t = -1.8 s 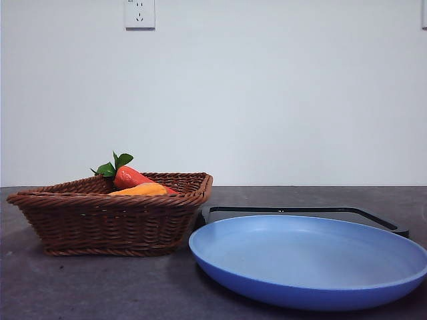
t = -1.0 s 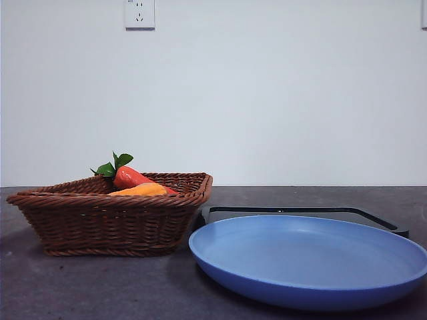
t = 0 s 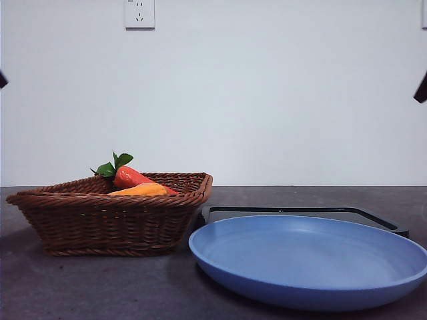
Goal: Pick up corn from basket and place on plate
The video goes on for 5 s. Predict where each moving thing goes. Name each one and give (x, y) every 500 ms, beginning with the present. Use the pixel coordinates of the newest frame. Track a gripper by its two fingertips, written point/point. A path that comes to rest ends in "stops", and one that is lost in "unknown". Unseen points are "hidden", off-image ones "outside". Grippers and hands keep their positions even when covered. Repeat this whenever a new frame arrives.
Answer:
blue plate: (310, 262) (310, 262) (311, 262) (318, 249) (339, 183) (350, 123) (350, 116) (329, 148) (302, 174) (296, 172) (303, 165)
orange-yellow corn cob: (137, 199) (137, 199) (137, 199) (137, 199) (137, 199) (137, 199) (137, 199) (172, 144) (233, 131) (265, 152) (302, 155)
left gripper: (7, 84)/(0, 113) (15, 76)/(0, 110) (17, 74)/(0, 109) (36, 71)/(9, 107) (99, 93)/(56, 120) (150, 170)/(106, 176) (157, 204)/(121, 202) (198, 142)/(161, 146) (269, 129)/(229, 131) (301, 143)/(259, 145) (298, 83)/(258, 104)
right gripper: (417, 101)/(426, 123) (392, 160)/(424, 179) (387, 214)/(408, 229) (391, 235)/(403, 246) (406, 197)/(417, 208) outside outside (383, 171)/(391, 179) (372, 172)/(380, 180) (366, 174)/(373, 181) (371, 165)/(377, 172)

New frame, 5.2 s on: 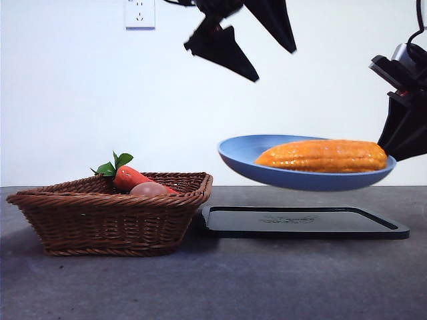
blue plate: (307, 163) (292, 194) (292, 208) stops
orange-yellow corn cob: (322, 157) (303, 190) (300, 203) (290, 201) stops
left gripper: (294, 51)/(257, 81) (290, 33)/(254, 64) (290, 31)/(254, 63) (289, 32)/(253, 63) (271, 44)/(244, 66) (260, 52)/(256, 55) (274, 40)/(270, 44) outside outside outside outside
right gripper: (373, 159)/(380, 166) (349, 193)/(354, 197) (345, 202)/(355, 212) (369, 148)/(388, 160) (382, 56)/(400, 71) (379, 53)/(384, 58) (370, 43)/(375, 48) (353, 17)/(356, 22) (345, 3)/(347, 5) outside outside

